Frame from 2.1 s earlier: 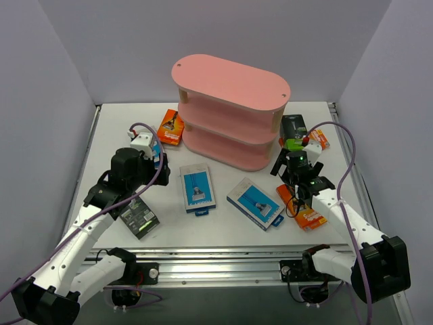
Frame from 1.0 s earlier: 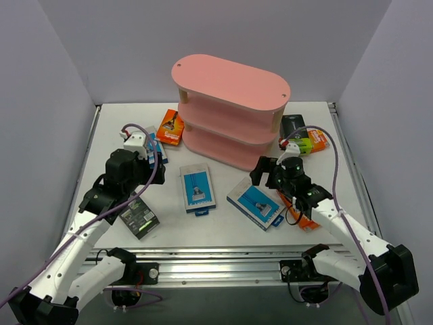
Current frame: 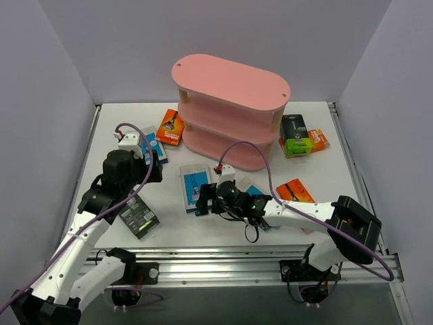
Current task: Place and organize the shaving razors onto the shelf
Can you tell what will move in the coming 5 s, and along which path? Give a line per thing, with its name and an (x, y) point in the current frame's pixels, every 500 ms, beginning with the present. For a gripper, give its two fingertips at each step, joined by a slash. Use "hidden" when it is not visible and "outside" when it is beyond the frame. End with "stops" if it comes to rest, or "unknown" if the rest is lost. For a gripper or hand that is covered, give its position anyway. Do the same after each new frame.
robot's left gripper: (138, 166)/(162, 166) (139, 166)/(163, 166) (140, 166)/(163, 166) (146, 169)/(166, 159) (161, 155)/(170, 144) (167, 148)/(173, 137) (169, 147)/(173, 139) (168, 142)/(172, 136) stops
robot's right gripper: (196, 204)/(213, 200) (202, 209)/(212, 210) (200, 213)/(207, 213) (206, 206)/(214, 206) (224, 193)/(232, 195) (235, 181)/(243, 184) (240, 178)/(248, 181) stops

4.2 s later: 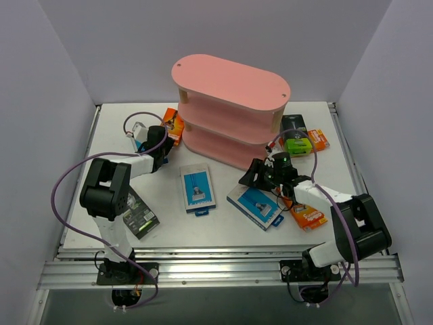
orange razor pack: (172, 127) (172, 127) (172, 127) (172, 127) (169, 126) (165, 124) (162, 123) (149, 125) (137, 95) (133, 63) (148, 46)
robot's left gripper: (168, 144)/(171, 138) (165, 143)/(169, 136) (165, 143)/(168, 137) (165, 145)/(168, 140) (166, 142)/(168, 139) (166, 140)/(166, 140) (158, 131)/(159, 131) (150, 127)/(150, 127) (131, 97)/(131, 96) (132, 67)/(132, 67) (145, 48)/(146, 47)

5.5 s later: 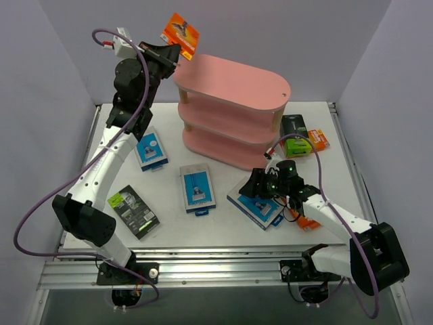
orange razor pack: (180, 37) (194, 59) (195, 63) (195, 66) stops
robot's left gripper: (177, 44)/(177, 44) (186, 76)/(186, 76) (184, 80)/(184, 80) (185, 83)/(185, 83) (186, 86)/(186, 86) (185, 87)/(185, 86) (186, 91)/(186, 84) (184, 94)/(186, 79) (177, 88)/(183, 74) (156, 104)/(166, 91) (149, 141)/(167, 139)
robot's right gripper: (239, 191)/(247, 191) (239, 193)/(247, 193) (239, 194)/(247, 194) (238, 195)/(247, 194) (239, 195)/(247, 194) (239, 195)/(247, 194) (238, 195)/(247, 195) (239, 195)/(247, 195) (239, 195)/(247, 195) (241, 195)/(250, 195) (258, 183)/(273, 187)

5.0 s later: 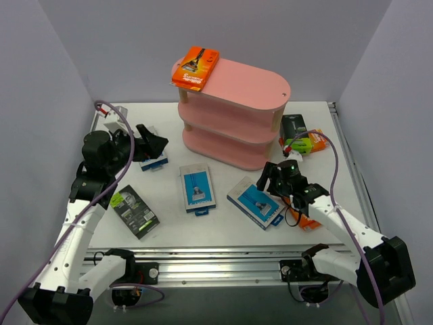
orange razor pack: (301, 205) (301, 205) (301, 205) (301, 205) (301, 205) (301, 205) (301, 205) (301, 205) (301, 205) (292, 204) (276, 203)
blue razor box: (198, 188) (198, 188) (198, 188) (194, 187) (185, 185) stops
blue razor box: (255, 204) (255, 204) (254, 203) (244, 202) (224, 202) stops
robot's left gripper: (149, 141)/(167, 139) (158, 161)/(176, 163) (165, 164)/(183, 167) (165, 165)/(183, 168) (165, 165)/(183, 169) (165, 166)/(183, 169) stops
robot's right gripper: (258, 183)/(273, 187) (282, 172)/(302, 183) (273, 191)/(291, 199) (256, 194)/(273, 202) (223, 196)/(241, 200) (248, 178)/(268, 186) (290, 177)/(308, 190) (296, 183)/(315, 195) (293, 183)/(309, 193) (288, 182)/(300, 189) (272, 180)/(282, 189)

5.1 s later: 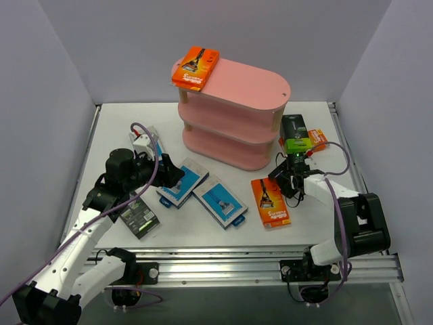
orange razor pack: (271, 202) (270, 202) (269, 202) (269, 202) (267, 202) (263, 201) (260, 198) stops
blue razor box: (221, 202) (221, 202) (221, 202) (221, 202) (221, 202) (220, 202) (217, 200) (213, 197) stops
robot's left gripper: (167, 168)/(185, 172) (169, 170)/(187, 173) (182, 178)/(197, 178) (187, 184)/(203, 183) (198, 194)/(214, 194) (213, 200)/(230, 201) (223, 206)/(240, 207) (230, 213)/(247, 211) (236, 225)/(248, 218) (242, 226)/(250, 219) (243, 222)/(251, 215)
robot's right gripper: (269, 179)/(278, 189) (270, 163)/(278, 176) (274, 190)/(287, 204) (274, 202)/(289, 214) (269, 206)/(282, 216) (263, 208)/(274, 217) (255, 209)/(264, 216) (255, 200)/(266, 208) (274, 192)/(285, 204) (283, 191)/(293, 203) (283, 190)/(293, 202)

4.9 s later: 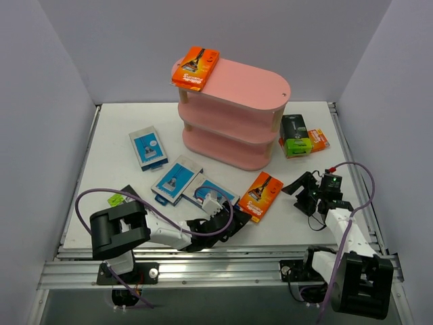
orange razor pack: (260, 197) (260, 197) (261, 196) (263, 196) (265, 196) (266, 200) (262, 206) (261, 206) (260, 204) (261, 203) (241, 193)
robot's left gripper: (243, 222)/(251, 215) (243, 219)/(250, 214) (245, 216)/(250, 211) (248, 214)/(251, 212) (250, 212)/(250, 212) (250, 215)/(250, 215) (245, 222)/(245, 222) (242, 226)/(243, 226) (249, 210)/(249, 210) (248, 214)/(248, 213) (239, 198)/(239, 198)

